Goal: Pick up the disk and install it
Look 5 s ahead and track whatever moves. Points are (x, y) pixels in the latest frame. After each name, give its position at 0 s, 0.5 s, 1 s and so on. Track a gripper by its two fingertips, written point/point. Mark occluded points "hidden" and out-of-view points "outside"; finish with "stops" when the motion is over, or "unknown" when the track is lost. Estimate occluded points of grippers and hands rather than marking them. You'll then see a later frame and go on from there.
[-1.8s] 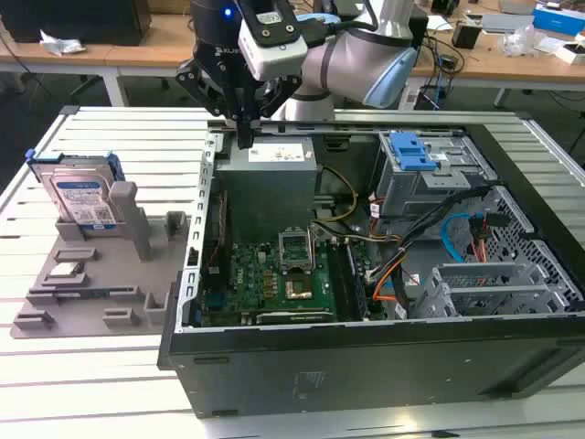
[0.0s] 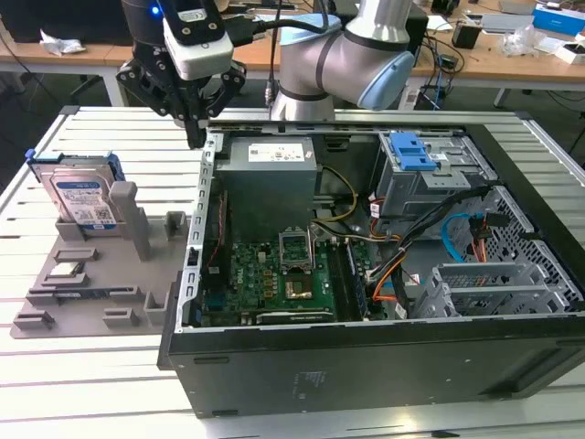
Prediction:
gripper: (188, 146)/(187, 146) (179, 146)/(179, 146) (167, 146)/(166, 146) (149, 146)/(148, 146) (136, 146)/(135, 146) (114, 146)/(113, 146) (97, 146)/(96, 146) (85, 146)/(85, 146) (72, 146)/(72, 146) (61, 146)/(60, 146) (49, 146)/(48, 146)

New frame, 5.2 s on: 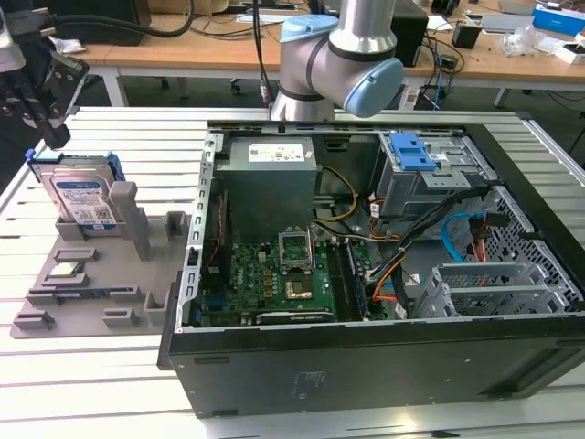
gripper: (44, 146)/(44, 146) (30, 146)/(30, 146) (19, 146)/(18, 146) (5, 146)/(4, 146) outside outside outside outside outside outside outside

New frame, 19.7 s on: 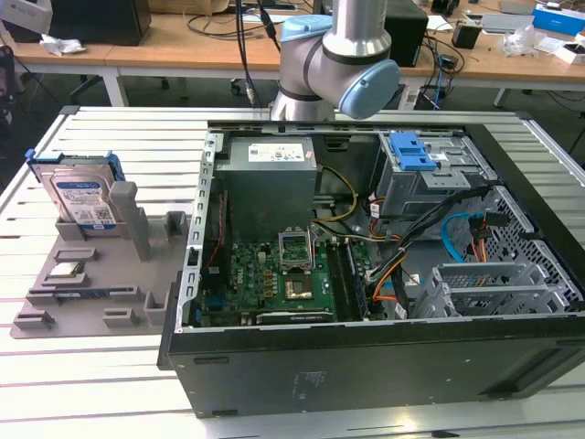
gripper: outside outside (2, 141)/outside (7, 134)/outside (14, 126)/outside (21, 117)/(1, 137) (26, 110)/(7, 130) (30, 107)/(11, 126) (32, 112)/(14, 131) (36, 120)/(18, 139) (34, 128)/(16, 148)

